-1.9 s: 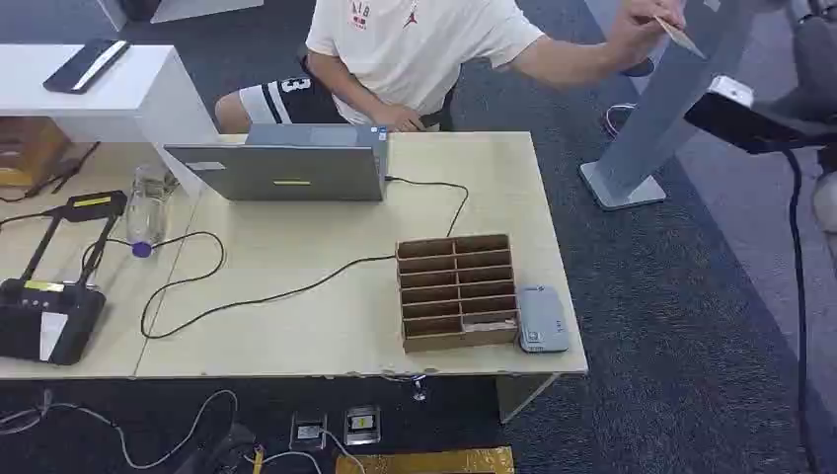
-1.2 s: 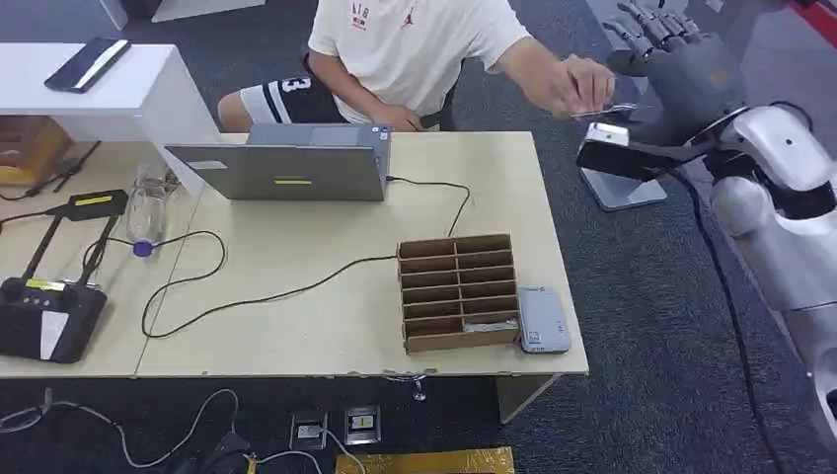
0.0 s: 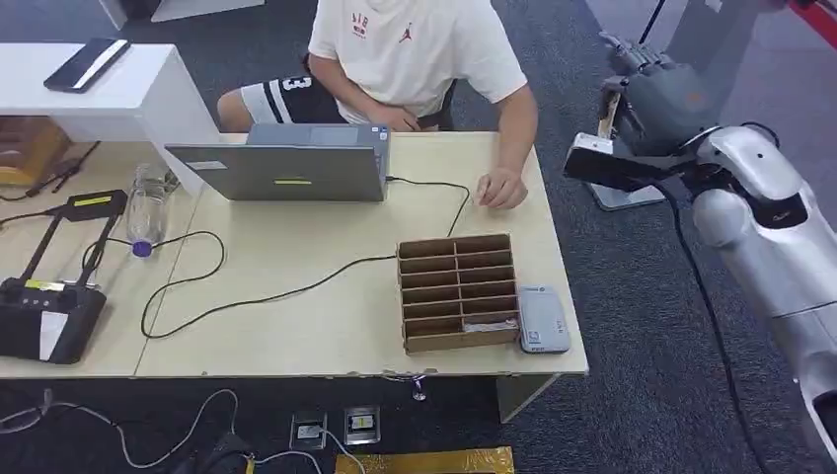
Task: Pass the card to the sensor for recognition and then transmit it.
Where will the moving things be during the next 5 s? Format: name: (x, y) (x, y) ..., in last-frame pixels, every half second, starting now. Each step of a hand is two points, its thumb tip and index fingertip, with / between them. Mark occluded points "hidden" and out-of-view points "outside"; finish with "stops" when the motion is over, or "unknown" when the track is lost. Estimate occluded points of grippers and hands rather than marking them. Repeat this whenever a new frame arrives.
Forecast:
tan printed card: (608, 118) (575, 245) (556, 312) (547, 316) (543, 321) (541, 322) (600, 219) (627, 125) (597, 73) (549, 110) (504, 165)
robot hand: (607, 103)/(605, 86) (573, 235)/(572, 218) (551, 303)/(549, 286) (543, 308)/(540, 289) (540, 316)/(539, 299) (538, 317)/(536, 300) (600, 209)/(602, 193) (627, 112)/(632, 94) (593, 63)/(598, 40) (547, 101)/(551, 81) (524, 132)/(542, 72)
human hand on the right: (480, 195)/(485, 203) (477, 199)/(485, 206) (476, 202)/(484, 208) (476, 203)/(483, 210) (475, 203)/(483, 211) (475, 204)/(483, 211) (482, 196)/(487, 206) (528, 152)/(525, 178) (591, 85)/(582, 122) (541, 105)/(551, 117) (510, 165)/(518, 175)

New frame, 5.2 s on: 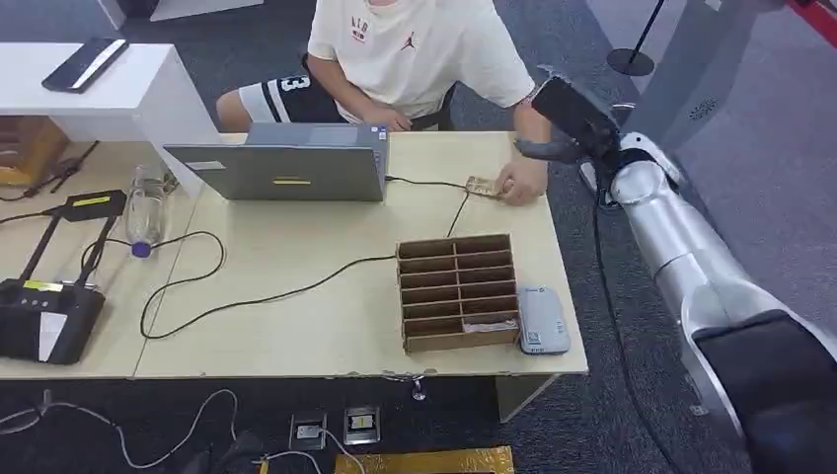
robot hand: (515, 144)/(539, 68) (512, 267)/(518, 193) (499, 303)/(499, 225) (497, 325)/(493, 244) (501, 341)/(494, 259) (499, 350)/(489, 270) (497, 354)/(487, 275) (494, 355)/(486, 277) (493, 351)/(487, 285) (496, 337)/(493, 300) (499, 327)/(496, 308)
human hand on the right: (497, 189)/(505, 198) (488, 191)/(494, 200) (482, 189)/(489, 199) stops

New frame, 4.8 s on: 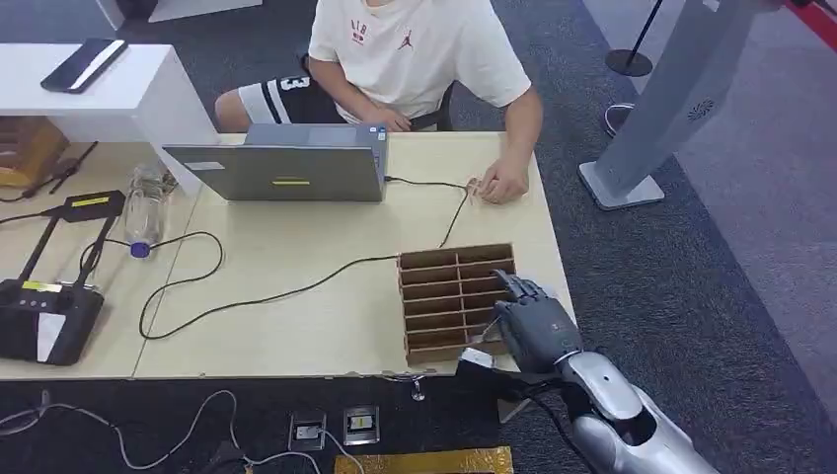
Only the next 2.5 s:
gray card: (490, 329) (490, 330) (519, 281) (566, 199) (569, 153) (535, 107)
robot hand: (500, 327)/(497, 308) (499, 327)/(495, 309) (527, 276)/(526, 255) (574, 190)/(579, 166) (573, 145)/(579, 120) (535, 102)/(539, 77)
human hand on the right: (481, 190)/(487, 198) (480, 190)/(487, 198) (480, 189)/(487, 198) (481, 189)/(488, 198) (556, 168)/(569, 181) (536, 119)/(551, 135)

